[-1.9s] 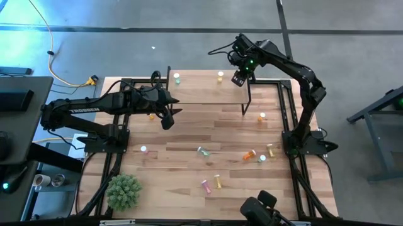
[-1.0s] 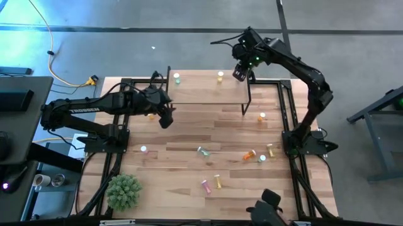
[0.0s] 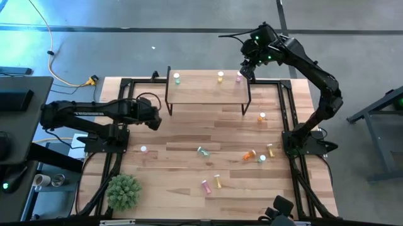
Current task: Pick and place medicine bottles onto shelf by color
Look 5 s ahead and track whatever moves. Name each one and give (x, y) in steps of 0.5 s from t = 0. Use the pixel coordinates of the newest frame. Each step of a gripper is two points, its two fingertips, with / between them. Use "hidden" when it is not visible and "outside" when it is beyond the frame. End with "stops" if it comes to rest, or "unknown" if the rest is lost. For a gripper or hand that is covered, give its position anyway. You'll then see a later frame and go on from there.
robot's left gripper: (143, 113)/(150, 117) (146, 114)/(153, 116) (145, 113)/(152, 114) (144, 113)/(151, 114) (145, 113)/(152, 114) (146, 113)/(150, 114) (145, 103)/(150, 104) (147, 75)/(151, 76) (160, 54)/(165, 56) (181, 55)/(185, 58) (192, 69)/(195, 72)

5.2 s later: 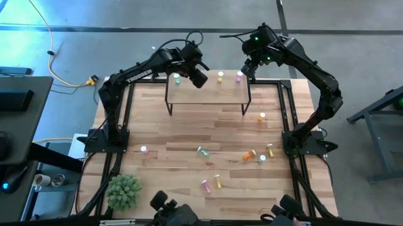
robot's left gripper: (193, 72)/(197, 75) (193, 76)/(196, 79) (193, 76)/(196, 79) (193, 76)/(196, 79) (193, 76)/(199, 81) (194, 66)/(200, 72) (190, 71)/(195, 79) (189, 89)/(193, 96) (183, 103)/(188, 111) (179, 118)/(184, 125) (176, 133)/(181, 140)
robot's right gripper: (246, 63)/(250, 57) (246, 63)/(250, 57) (246, 63)/(250, 57) (246, 63)/(250, 57) (246, 63)/(250, 57) (246, 63)/(250, 58) (245, 74)/(248, 69) (246, 89)/(249, 83) (253, 106)/(256, 101) (257, 118)/(260, 113) (248, 133)/(251, 128)

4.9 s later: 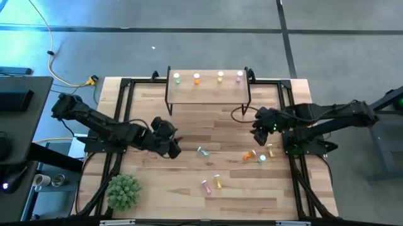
robot's left gripper: (178, 130)/(182, 137) (173, 142)/(177, 149) (168, 153)/(172, 161) (153, 148)/(157, 155) (141, 148)/(147, 153) (137, 148)/(144, 152) (139, 146)/(146, 149) (139, 146)/(147, 149) (140, 146)/(146, 149) (141, 147)/(146, 149) (151, 143)/(155, 145)
robot's right gripper: (250, 132)/(254, 127) (240, 147)/(241, 140) (233, 155)/(235, 149) (232, 156)/(233, 149) (230, 150)/(231, 143) (229, 144)/(230, 137) stops

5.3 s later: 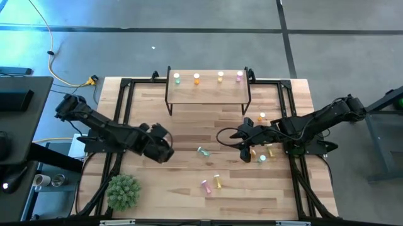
pink medicine bottle: hidden (188, 138) (200, 130) (201, 130) (202, 129) (203, 129) (204, 128) (205, 124) (210, 117) (214, 117) (217, 119)
robot's left gripper: (163, 138)/(166, 141) (186, 134)/(188, 139) (197, 126)/(198, 131) (199, 126)/(199, 131) (199, 125)/(200, 130) (201, 123)/(202, 129) (202, 124)/(203, 129) (201, 119)/(204, 128) (206, 117)/(208, 128) (211, 113)/(213, 125) (213, 114)/(214, 126)
robot's right gripper: (229, 145)/(230, 138) (225, 143)/(226, 136) (219, 132)/(219, 123) (209, 131)/(208, 122) (203, 134)/(202, 126) (203, 133)/(203, 128) (203, 132)/(203, 129) (204, 129)/(204, 126) (211, 121)/(211, 117) (215, 121)/(215, 117) (215, 124)/(214, 119)

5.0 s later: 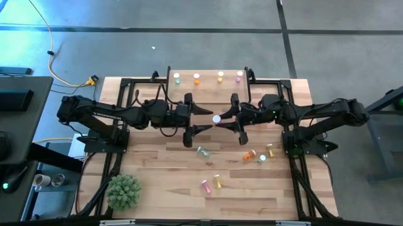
robot's left gripper: (213, 114)/(214, 126) (220, 118)/(219, 130) stops

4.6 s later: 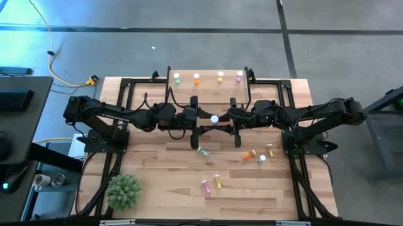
pink medicine bottle: (215, 120) (215, 119) (214, 118) (214, 115) (214, 111) (214, 111) (216, 115) (219, 113) stops
robot's left gripper: (219, 118)/(219, 126) (219, 119)/(219, 124) (219, 118)/(219, 123) (214, 114)/(215, 119) (214, 112)/(215, 117) (215, 112)/(216, 116) stops
robot's right gripper: (212, 126)/(211, 122) (212, 126)/(211, 122) (212, 124)/(213, 117) (221, 113)/(223, 106) (226, 101)/(228, 94) (223, 101)/(223, 94) (216, 114)/(216, 107) stops

